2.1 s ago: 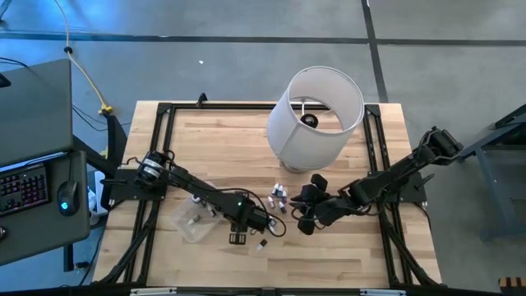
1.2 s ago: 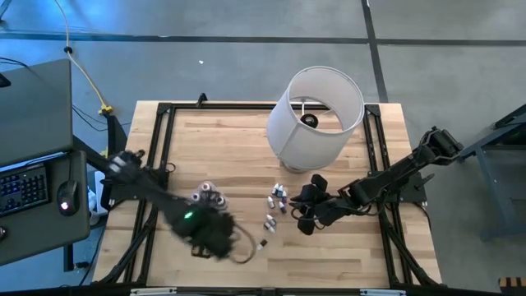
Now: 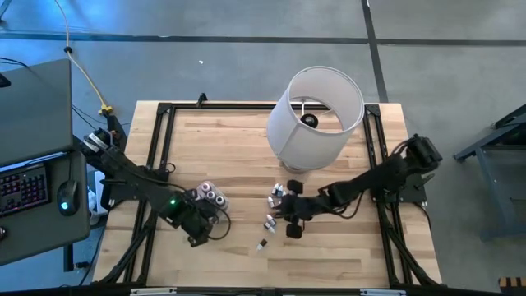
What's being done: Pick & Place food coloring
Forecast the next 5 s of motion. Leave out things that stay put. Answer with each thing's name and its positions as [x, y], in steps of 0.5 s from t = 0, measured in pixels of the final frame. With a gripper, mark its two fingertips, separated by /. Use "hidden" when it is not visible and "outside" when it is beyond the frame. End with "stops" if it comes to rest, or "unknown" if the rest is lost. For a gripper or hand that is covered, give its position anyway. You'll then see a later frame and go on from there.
robot's left gripper: [203, 215]/[205, 226] [215, 209]/[217, 220] [216, 206]/[219, 217] [217, 204]/[221, 215] [217, 204]/[221, 215] [201, 189]/[205, 201] [198, 184]/[202, 196] [198, 183]/[203, 194] [206, 193]/[211, 204] [244, 217]/[247, 228] [263, 233]/[264, 243]
robot's right gripper: [274, 214]/[274, 210] [270, 207]/[270, 204] [278, 207]/[280, 199] [281, 212]/[284, 204] [281, 212]/[283, 207] [240, 221]/[240, 217] [206, 219]/[206, 214] [206, 219]/[206, 210] [247, 204]/[248, 194] [279, 208]/[282, 199] [284, 206]/[286, 198]

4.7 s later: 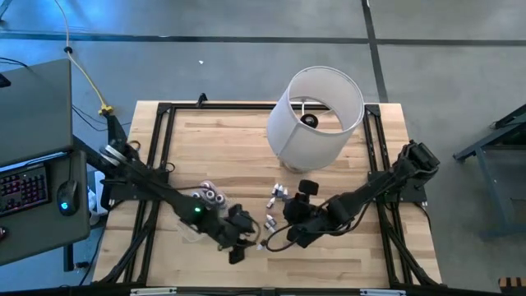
black food coloring bottle: [261, 245] hidden hidden hidden hidden [239, 249] [242, 250] hidden hidden hidden hidden
robot's left gripper: [255, 233]/[256, 244] [264, 235]/[265, 246] [261, 234]/[263, 245] [251, 225]/[249, 236] [230, 218]/[227, 228] [228, 219]/[225, 227] [228, 223]/[227, 226] [201, 222]/[200, 226] [192, 220]/[192, 225] [196, 215]/[195, 224] [201, 208]/[203, 219]
robot's right gripper: [283, 209]/[286, 200] [284, 208]/[286, 200] [282, 209]/[285, 200] [282, 209]/[284, 201] [282, 211]/[284, 203] [282, 211]/[284, 202] [281, 211]/[284, 202] [280, 212]/[282, 203] [277, 210]/[279, 202] [275, 214]/[277, 205] [275, 221]/[277, 213]

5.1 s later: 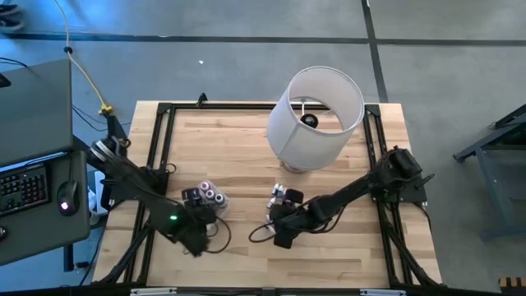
blue food coloring bottle: [270, 228] hidden hidden hidden hidden [279, 249] hidden hidden hidden hidden [211, 226]
robot's right gripper: [274, 221]/[276, 213] [271, 221]/[274, 213] [272, 222]/[274, 214] [275, 222]/[276, 214] [278, 220]/[279, 215] [275, 217]/[275, 217] [272, 230]/[272, 224] [275, 254]/[272, 245] [278, 250]/[276, 241] [267, 249]/[266, 246] [211, 230]/[210, 226]

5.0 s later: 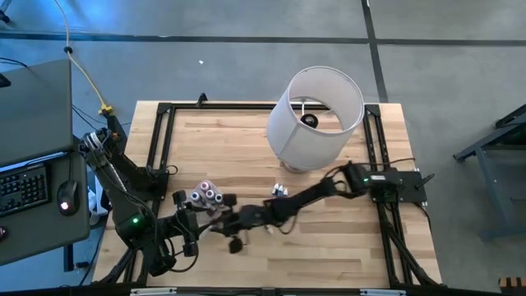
robot's left gripper: [210, 210]/[213, 223] [210, 211]/[212, 224] [212, 215]/[214, 228] [223, 222]/[225, 234] [267, 229]/[265, 240] [269, 226]/[266, 236] [260, 230]/[258, 236] [254, 226]/[252, 233] [249, 222]/[248, 228] [249, 221]/[249, 228] [252, 222]/[252, 228]
robot's right gripper: [211, 230]/[210, 226] [206, 222]/[206, 215] [239, 225]/[238, 216] [282, 223]/[283, 215] [301, 218]/[302, 211] [312, 208]/[314, 201] [305, 205]/[308, 198] [301, 207]/[304, 200] stops

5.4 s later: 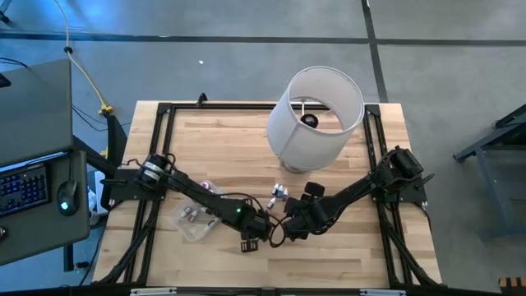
red food coloring bottle: [271, 203] [271, 203] [271, 203] [271, 203] [271, 203] [271, 203] [271, 203] hidden hidden hidden [235, 222]
robot's left gripper: [253, 223]/[253, 229] [252, 224]/[252, 228] [224, 211]/[224, 216] [199, 214]/[199, 218] [194, 219]/[194, 224] [197, 219]/[196, 228] [193, 201]/[195, 210] [197, 210]/[198, 220] stops
robot's right gripper: [298, 208]/[301, 201] [299, 208]/[301, 201] [298, 208]/[301, 201] [295, 210]/[298, 203] [294, 210]/[296, 203] [283, 209]/[285, 202] [280, 212]/[280, 204] [267, 215]/[265, 207] [271, 212]/[267, 202] [271, 208]/[269, 202] [245, 222]/[243, 218]

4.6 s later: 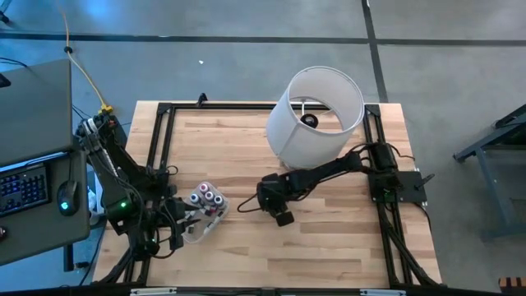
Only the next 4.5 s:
red food coloring bottle: hidden [235, 222] [206, 226] hidden [191, 230] stops
robot's right gripper: [271, 208]/[269, 203] [235, 226]/[234, 222] [206, 228]/[206, 224] [200, 218]/[200, 213] [202, 233]/[201, 225] [267, 211]/[265, 203] [280, 210]/[277, 203] [293, 200]/[289, 195] [293, 203]/[289, 198] [256, 232]/[254, 228]

